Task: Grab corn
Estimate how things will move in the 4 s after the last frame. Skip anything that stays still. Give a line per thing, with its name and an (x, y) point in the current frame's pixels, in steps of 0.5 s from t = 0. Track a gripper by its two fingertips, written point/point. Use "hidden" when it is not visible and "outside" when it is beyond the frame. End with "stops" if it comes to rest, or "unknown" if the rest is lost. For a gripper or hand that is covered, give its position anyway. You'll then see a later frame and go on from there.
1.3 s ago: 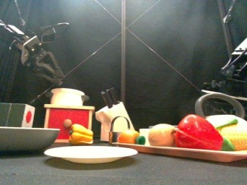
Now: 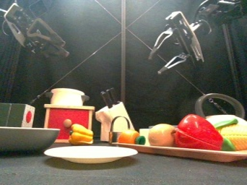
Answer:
right gripper: (150, 59)/(159, 73) (156, 62)/(169, 74) (168, 70)/(185, 78) (202, 96)/(220, 101) (216, 121)/(239, 119) (215, 131)/(245, 127) (218, 140)/(246, 134) (219, 145)/(246, 139) (218, 145)/(244, 139)

